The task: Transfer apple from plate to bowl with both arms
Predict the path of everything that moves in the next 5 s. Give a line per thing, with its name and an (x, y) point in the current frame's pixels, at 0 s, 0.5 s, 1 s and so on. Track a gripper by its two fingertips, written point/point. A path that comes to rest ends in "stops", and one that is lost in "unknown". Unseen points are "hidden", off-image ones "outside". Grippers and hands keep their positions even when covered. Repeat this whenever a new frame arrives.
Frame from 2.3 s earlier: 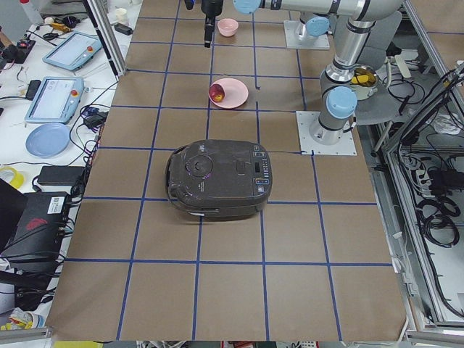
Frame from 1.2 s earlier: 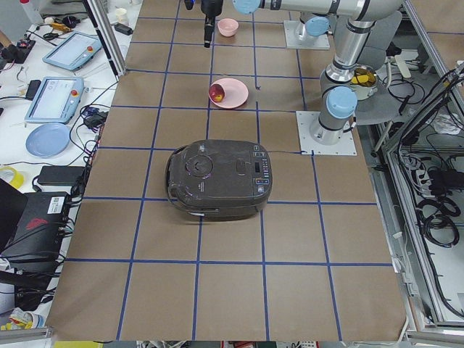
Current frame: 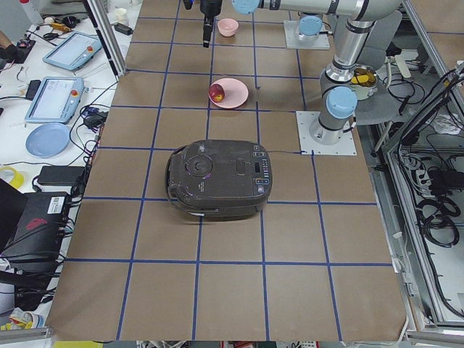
red apple: (217, 93) (217, 93) (217, 93) (217, 93) (217, 93) (217, 93) (217, 93) (215, 90) (210, 83) (211, 68) (212, 52)
left gripper: (206, 47)/(207, 41) (207, 56)/(208, 49) (208, 65)/(209, 58) (211, 76)/(212, 68) (215, 87)/(215, 79) (218, 95)/(217, 87) (218, 96)/(217, 88) (216, 95)/(215, 87) (211, 88)/(211, 80) (212, 72)/(212, 65) (214, 57)/(214, 49)
right gripper: outside outside outside outside outside (225, 24)/(224, 19) (223, 29)/(222, 26) (222, 35)/(221, 33) (221, 43)/(220, 41) (221, 39)/(220, 36) (221, 36)/(220, 32)

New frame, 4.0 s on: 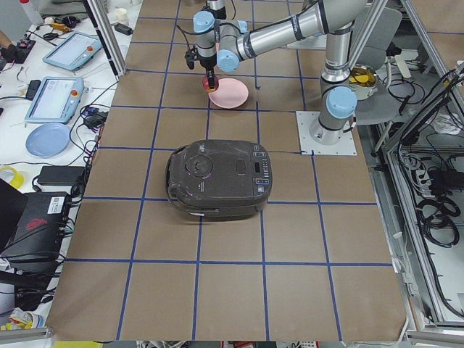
red apple: (210, 83) (211, 68) (212, 52) (214, 40) (218, 39) (220, 41) (221, 43) (222, 46) (223, 49) stops
left gripper: (211, 88)/(211, 80) (212, 72)/(212, 65) (214, 57)/(214, 49) (215, 45)/(215, 37) (219, 43)/(219, 36) (220, 45)/(220, 37) stops
right gripper: (221, 43)/(220, 41) (221, 39)/(220, 36) (221, 36)/(220, 32) (220, 33)/(220, 29) outside outside outside outside outside outside outside

